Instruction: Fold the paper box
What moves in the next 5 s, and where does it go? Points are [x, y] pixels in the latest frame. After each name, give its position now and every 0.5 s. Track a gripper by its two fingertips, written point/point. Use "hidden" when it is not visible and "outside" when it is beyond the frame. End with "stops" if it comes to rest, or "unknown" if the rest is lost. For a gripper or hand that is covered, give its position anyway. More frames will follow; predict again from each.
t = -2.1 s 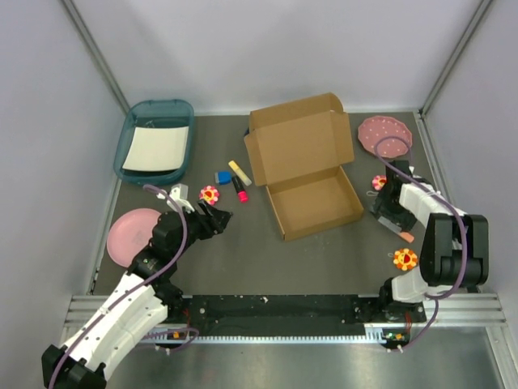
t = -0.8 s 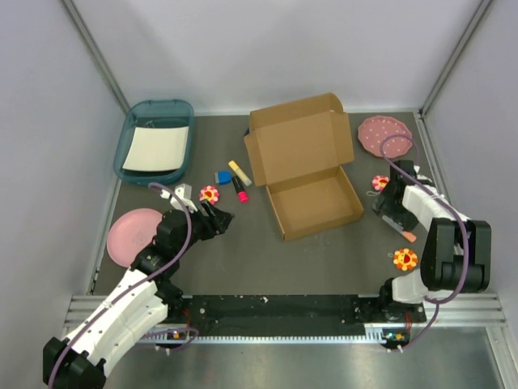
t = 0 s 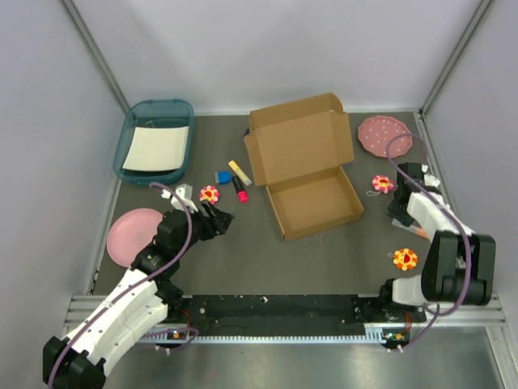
grey marker with orange cap: [410, 229] [411, 227] [411, 227] [412, 227] [404, 223] [363, 198] [320, 179] [330, 192] [340, 205] [332, 209] [330, 210]
robot's left gripper: [218, 219]/[232, 215] [220, 220]/[234, 216] [220, 221]/[234, 217] [219, 221]/[233, 217] [219, 222]/[233, 217] [217, 220]/[232, 216] [213, 219]/[228, 214] [210, 222]/[225, 217] [210, 223]/[225, 218] [209, 222]/[224, 217] [203, 210]/[222, 204]
robot's right gripper: [395, 216]/[403, 221] [399, 209]/[411, 234] [403, 217]/[407, 243] [412, 220]/[418, 237] [413, 222]/[415, 226] [391, 181]/[395, 185] [317, 176]/[321, 176] [307, 182]/[325, 184] [346, 195]/[364, 196] [337, 209]/[350, 211] [335, 208]/[354, 210]

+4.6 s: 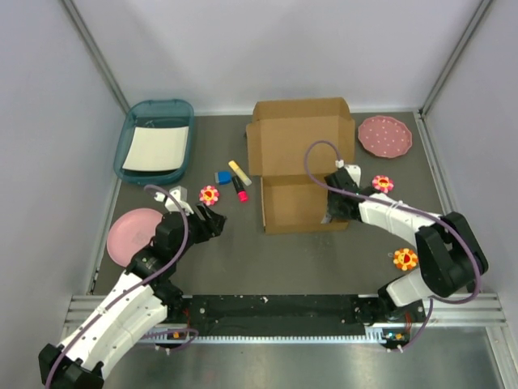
brown cardboard box: [302, 165] [302, 164] [303, 164] [303, 164] [303, 164] [303, 165] [295, 179] [287, 192] stops
grey marker with orange cap: [331, 209] [330, 210] [329, 211] [329, 211] [329, 212] [327, 214] [314, 231] [301, 247] stops
robot's left gripper: [209, 222]/[225, 217] [203, 202]/[223, 197] [232, 134]/[253, 132] [241, 126]/[258, 127] [244, 136]/[255, 137] [256, 135]/[256, 135] [251, 145]/[251, 145] [245, 153]/[245, 153] [243, 156]/[243, 156] stops
robot's right gripper: [334, 211]/[348, 213] [336, 205]/[356, 208] [339, 200]/[360, 203] [338, 200]/[358, 202] [337, 200]/[357, 202] [336, 201]/[356, 202] [347, 186]/[369, 189] [354, 168]/[374, 173] [341, 177]/[358, 181] [337, 167]/[351, 171] [335, 163]/[345, 165]

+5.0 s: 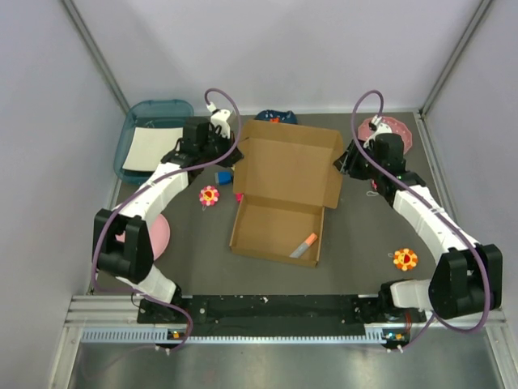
brown cardboard box: [286, 193] [287, 195] [289, 200] [290, 204] [287, 208] [282, 213] [277, 221] [275, 228] [275, 230] [276, 225] [277, 231]
grey marker with orange cap: [303, 246] [309, 247] [311, 249] [312, 250] [309, 251] [306, 252] [304, 254] [303, 255] [303, 255] [307, 229] [299, 233]
robot's left gripper: [242, 156]/[242, 156] [243, 160]/[243, 160] [244, 168]/[244, 168] [244, 175]/[244, 175] [242, 178]/[242, 178] [236, 185]/[236, 185] [232, 195]/[232, 195] [230, 201]/[230, 201] [233, 202]/[233, 202] [237, 204]/[237, 204] [235, 210]/[235, 210]
robot's right gripper: [335, 163]/[344, 165] [335, 163]/[335, 163] [338, 169]/[338, 169] [338, 172]/[338, 172] [332, 177]/[332, 177] [326, 184]/[326, 184] [322, 194]/[322, 194] [321, 203]/[321, 203] [321, 206]/[321, 206] [321, 210]/[321, 210] [323, 217]/[323, 217]

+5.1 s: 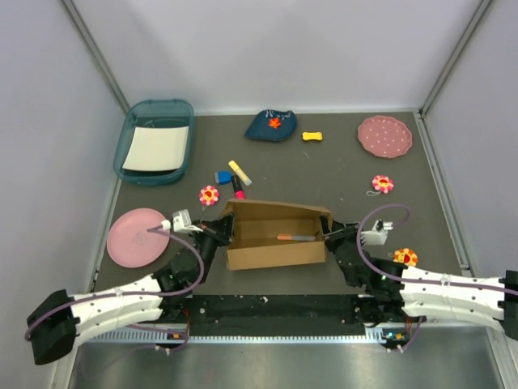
brown cardboard box: [277, 234] [278, 242] [281, 249] [279, 250] [278, 250] [278, 248] [279, 248] [282, 254] [282, 263] [274, 259] [274, 259]
grey marker with orange cap: [296, 237] [295, 237] [302, 259] [302, 260] [302, 260] [303, 259] [303, 258] [304, 260] [308, 263] hidden hidden
robot's left gripper: [233, 214]/[233, 214] [230, 218]/[230, 218] [237, 225]/[237, 225] [236, 226]/[236, 226] [234, 226]/[234, 226] [234, 226]/[234, 226] [234, 226]/[234, 226] [234, 229]/[236, 229] [232, 235]/[241, 238] [224, 235]/[245, 246] [212, 227]/[231, 239]
robot's right gripper: [322, 220]/[323, 221] [316, 246]/[327, 250] [320, 246]/[337, 248] [318, 240]/[337, 238] [307, 238]/[328, 228] [332, 208]/[357, 202] [304, 182]/[332, 174] [267, 213]/[287, 199] [278, 221]/[299, 210] [288, 224]/[309, 213] [288, 225]/[308, 214]

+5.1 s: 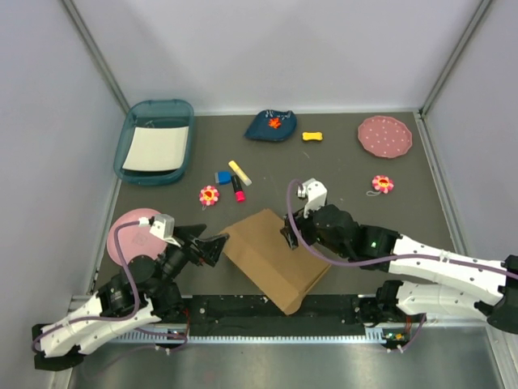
brown cardboard box: [274, 259] [272, 262] [272, 262] [272, 261] [272, 257] [272, 255] [271, 255] [269, 256] [275, 242] [284, 217] [284, 217]
robot's left gripper: [205, 225]/[226, 233] [207, 217]/[232, 220] [203, 211]/[229, 208] [209, 212]/[234, 209] [224, 216]/[247, 215] [224, 212]/[247, 212] [222, 215]/[244, 212] [223, 216]/[243, 213] [234, 218]/[251, 216] [247, 200]/[264, 197] [236, 201]/[256, 198]
robot's right gripper: [281, 229]/[301, 217] [278, 252]/[295, 240] [316, 250]/[330, 249] [332, 271]/[332, 271] [328, 241]/[328, 241] [336, 204]/[336, 204] [319, 254]/[319, 254] [327, 280]/[327, 280] [321, 259]/[321, 259] [327, 224]/[327, 224] [338, 194]/[339, 194]

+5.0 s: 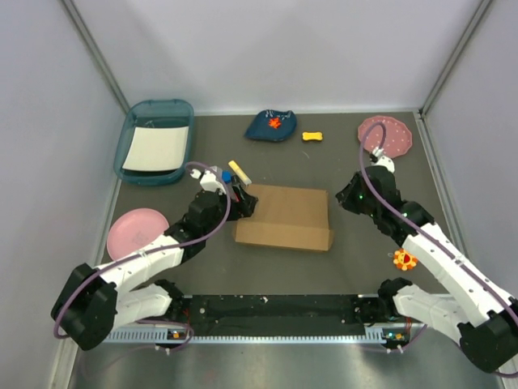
brown cardboard box: [284, 217] [284, 217] [282, 220] [281, 223] stops
robot's left gripper: [236, 201]/[256, 198] [238, 210]/[259, 208] [244, 215]/[260, 213] [244, 217]/[256, 215] [231, 219]/[250, 217] [216, 198]/[234, 194] [250, 221]/[259, 220] [245, 217]/[259, 217] [242, 202]/[258, 201] [240, 212]/[256, 210] [233, 212]/[253, 208]
robot's right gripper: [338, 195]/[338, 195] [319, 215]/[332, 220] [311, 221]/[323, 227] [310, 227]/[321, 232] [317, 219]/[329, 225] [317, 206]/[318, 206] [311, 230]/[312, 230] [313, 232]/[313, 232] [307, 221]/[307, 221] [305, 232]/[305, 232] [311, 230]/[317, 233]

